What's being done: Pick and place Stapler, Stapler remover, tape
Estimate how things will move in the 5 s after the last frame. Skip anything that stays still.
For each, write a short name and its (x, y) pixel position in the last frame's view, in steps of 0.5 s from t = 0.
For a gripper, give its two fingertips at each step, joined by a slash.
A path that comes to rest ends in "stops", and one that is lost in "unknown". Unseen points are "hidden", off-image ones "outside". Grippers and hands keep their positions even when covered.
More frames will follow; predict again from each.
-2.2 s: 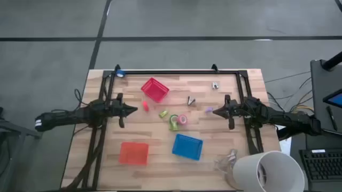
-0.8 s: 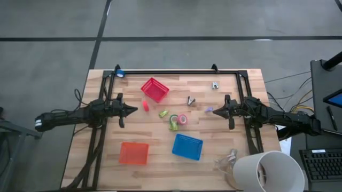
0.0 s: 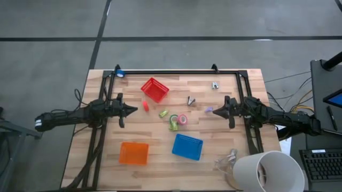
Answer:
robot's right gripper: (213, 112)/(213, 112) (213, 111)/(213, 111) (214, 112)/(214, 112) (211, 110)/(211, 110) (208, 109)/(209, 107) (205, 114)/(205, 109) (205, 115)/(205, 111) (203, 114)/(203, 109) (205, 114)/(204, 109) (207, 112)/(206, 109) (207, 111)/(207, 111)

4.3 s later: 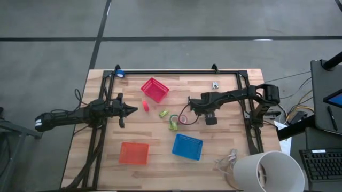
robot's right gripper: (207, 113)/(207, 108) (207, 112)/(207, 110) (202, 113)/(202, 112) (187, 130)/(186, 129) (189, 144)/(188, 143) (189, 145)/(189, 144) (190, 145)/(190, 143) (188, 145)/(188, 141) (189, 120)/(188, 116) (195, 108)/(194, 104) (194, 104)/(193, 101)

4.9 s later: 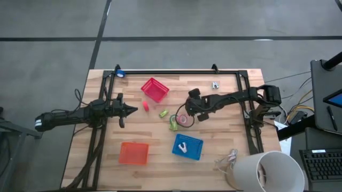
robot's right gripper: (194, 105)/(193, 102) (195, 102)/(194, 99) (194, 102)/(193, 100) (194, 102)/(194, 100) (194, 103)/(194, 102) (193, 101)/(193, 101) (191, 105)/(191, 105) (184, 134)/(184, 133) (193, 152)/(193, 152) (195, 151)/(195, 150) (193, 150)/(193, 148)

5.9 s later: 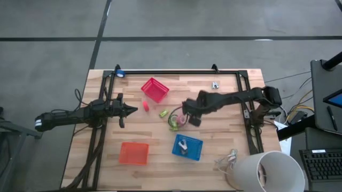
light blue staple remover: (215, 85) hidden hidden hidden hidden hidden hidden hidden hidden (188, 124) (188, 148)
robot's right gripper: (195, 111)/(197, 107) (202, 91)/(206, 88) (207, 88)/(209, 87) (209, 88)/(212, 87) (208, 86)/(212, 84) (210, 87)/(214, 86) (211, 86)/(212, 86) (208, 88)/(208, 88) (197, 98)/(197, 98) (186, 128)/(186, 128) (191, 146)/(191, 146)

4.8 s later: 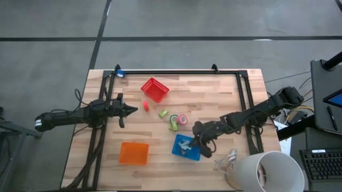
light blue staple remover: (185, 145) (191, 152) (190, 151) (189, 148) (192, 147) stops
robot's right gripper: (188, 145)/(188, 145) (193, 152)/(193, 152) (192, 151)/(192, 151) (192, 148)/(192, 148) (191, 147)/(192, 145) (182, 139)/(183, 135) (179, 124)/(180, 121) (178, 119)/(179, 117) (180, 118)/(181, 116) (181, 117)/(181, 117) (183, 115)/(183, 115)

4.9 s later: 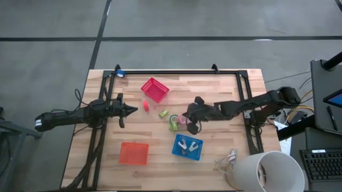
robot's left gripper: (137, 109)/(137, 109) (137, 109)/(137, 109) (137, 109)/(137, 109) (137, 109)/(137, 109) (137, 109)/(137, 109) (137, 109)/(137, 109) (126, 87)/(126, 87) (129, 83)/(129, 83) (121, 75)/(124, 78) (118, 71)/(122, 76) (119, 71)/(120, 78)
robot's right gripper: (183, 115)/(183, 115) (189, 121)/(189, 121) (208, 113)/(208, 113) (213, 112)/(213, 112) stops

